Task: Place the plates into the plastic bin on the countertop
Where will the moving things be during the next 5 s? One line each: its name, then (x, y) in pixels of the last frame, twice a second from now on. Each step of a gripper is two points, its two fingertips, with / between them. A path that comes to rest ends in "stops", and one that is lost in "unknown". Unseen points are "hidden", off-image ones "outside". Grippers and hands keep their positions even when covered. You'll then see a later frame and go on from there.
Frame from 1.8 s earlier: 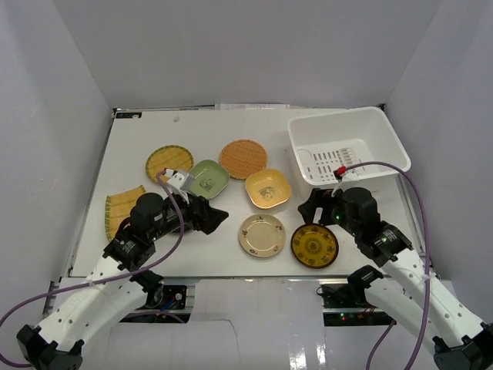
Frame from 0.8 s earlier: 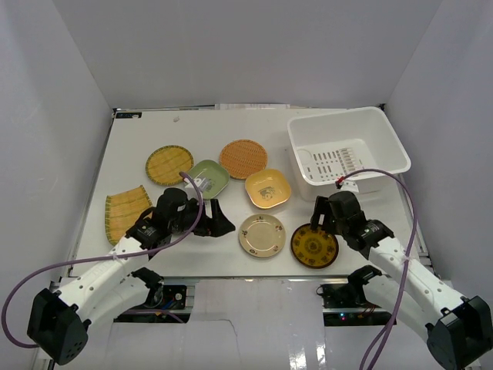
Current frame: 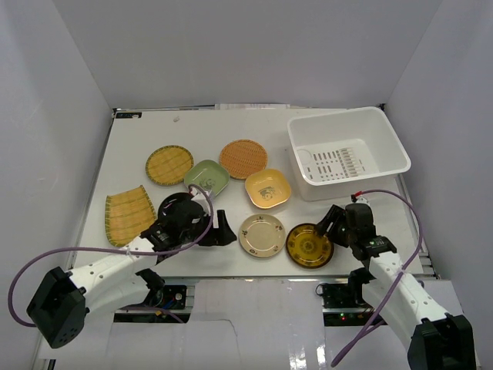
dark-rimmed yellow patterned plate: (310, 246) (299, 252) (286, 264) (278, 271) (275, 258) (297, 158) (318, 159) (331, 163) (331, 170) stops
cream floral plate: (262, 235) (255, 234) (251, 233) (250, 232) (250, 232) (250, 232) (252, 232) (252, 229) (254, 223) (268, 197) (308, 133)
robot's left gripper: (217, 237)/(235, 237) (214, 233)/(234, 233) (213, 231)/(233, 232) (213, 230)/(234, 231) (217, 228)/(237, 229) (222, 226)/(238, 226) (228, 227)/(231, 227) (232, 222)/(232, 222) (232, 213)/(232, 213) (236, 209)/(236, 209) (203, 192)/(225, 200)
robot's right gripper: (315, 228)/(329, 234) (303, 234)/(316, 239) (296, 250)/(304, 252) (295, 266)/(296, 266) (299, 262)/(299, 262) (320, 161)/(320, 161) (351, 154)/(351, 154) (341, 153)/(357, 158) (289, 177)/(310, 171) (274, 217)/(275, 217) (321, 143)/(322, 143)

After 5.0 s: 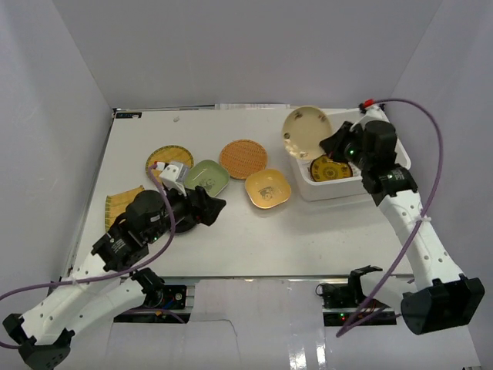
cream floral plate: (307, 133) (321, 152) (332, 170) stops
black round plate: (180, 213) (180, 213) (180, 213) (180, 213) (180, 213) (204, 218) (316, 122) (334, 149) (330, 153) stops
robot's left gripper: (203, 192)/(225, 200) (189, 202)/(213, 210) (186, 200)/(210, 207) (165, 189)/(191, 192) (167, 189)/(193, 191) (169, 188)/(194, 191) (172, 188)/(197, 191) (181, 192)/(206, 195) (188, 204)/(211, 197) (183, 200)/(199, 188) (189, 192)/(195, 188)
robot's right gripper: (322, 143)/(322, 143) (348, 156)/(349, 157) (334, 144)/(354, 151) (226, 207)/(237, 207) (192, 212)/(199, 215) (224, 224)/(224, 224) (337, 134)/(337, 134) (350, 152)/(352, 153) (321, 144)/(338, 149) (260, 200)/(275, 192) (250, 207)/(258, 199)

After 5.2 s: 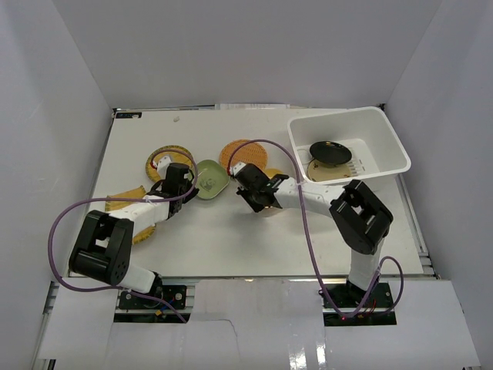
yellow square dish: (268, 189) (273, 145) (335, 141) (338, 153) (338, 150) stops
green square dish: (207, 180) (212, 184) (223, 177) (264, 158) (315, 141) (346, 152) (343, 160) stops
oblong bamboo tray: (129, 217) (129, 217) (129, 217) (129, 217) (129, 217) (129, 217) (129, 217) (129, 217) (129, 217) (132, 218) (154, 229)
robot's left gripper: (190, 190)/(194, 188) (192, 189)/(192, 189) (202, 181)/(202, 181) (236, 154)/(236, 154) (291, 131)/(291, 131) (323, 148)/(324, 149) (308, 132)/(333, 137) (194, 144)/(218, 140) (153, 175)/(178, 172) (159, 185)/(184, 184) (166, 176)/(191, 174)
robot's right gripper: (255, 204)/(256, 203) (259, 166)/(259, 166) (319, 148)/(319, 148) (310, 156)/(330, 154) (368, 123)/(387, 126) (345, 153)/(362, 155) (338, 157)/(356, 158) (265, 181)/(282, 176) (184, 214)/(199, 210) (146, 219)/(156, 217) (172, 222)/(173, 222)

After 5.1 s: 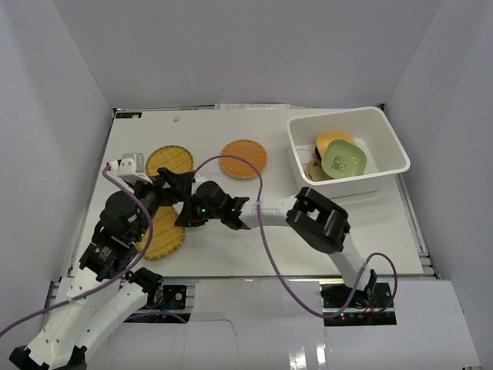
oblong bamboo tray: (156, 230) (295, 116) (342, 147) (342, 154) stops
round yellow bamboo plate: (169, 165) (169, 165) (169, 165) (169, 165) (171, 162) (174, 153) (177, 138) (190, 117) (202, 113) (216, 113) (242, 114)
round orange woven plate: (243, 159) (243, 159) (243, 159) (243, 159) (243, 159) (243, 159) (243, 159) (243, 159) (242, 157) (254, 143) (288, 124)
robot's left gripper: (168, 174)/(192, 171) (197, 160)/(218, 153) (178, 196)/(193, 180) (168, 202)/(181, 184) (163, 183)/(169, 171) (165, 174)/(165, 174) (165, 153)/(165, 153) (173, 129)/(173, 129) (182, 129)/(182, 129) (184, 128)/(184, 128) (213, 127)/(213, 127)
robot's right gripper: (176, 221)/(177, 220) (313, 131)/(314, 131) (359, 160)/(359, 161) (355, 146)/(371, 158) (298, 166)/(315, 166) (255, 189)/(272, 195) (243, 159)/(253, 171) (238, 170)/(249, 182) (244, 169)/(250, 179) (244, 172)/(244, 172) (302, 136)/(303, 136)

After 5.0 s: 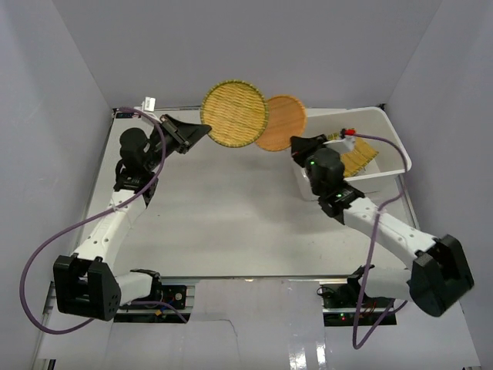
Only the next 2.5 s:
round yellow bamboo plate: (234, 113) (304, 125) (334, 137) (348, 154) (355, 152) (355, 152)
round orange woven plate: (280, 123) (348, 140) (357, 156) stops
robot's left gripper: (210, 127)/(210, 127) (284, 132)/(284, 132) (313, 139)/(313, 139) (321, 149)/(337, 145) (302, 106)/(325, 110) (200, 158)/(223, 169)
robot's right gripper: (294, 138)/(294, 138) (362, 158)/(362, 158) (369, 143)/(383, 162) (365, 138)/(382, 153) (363, 135)/(383, 143) (340, 165)/(357, 165)

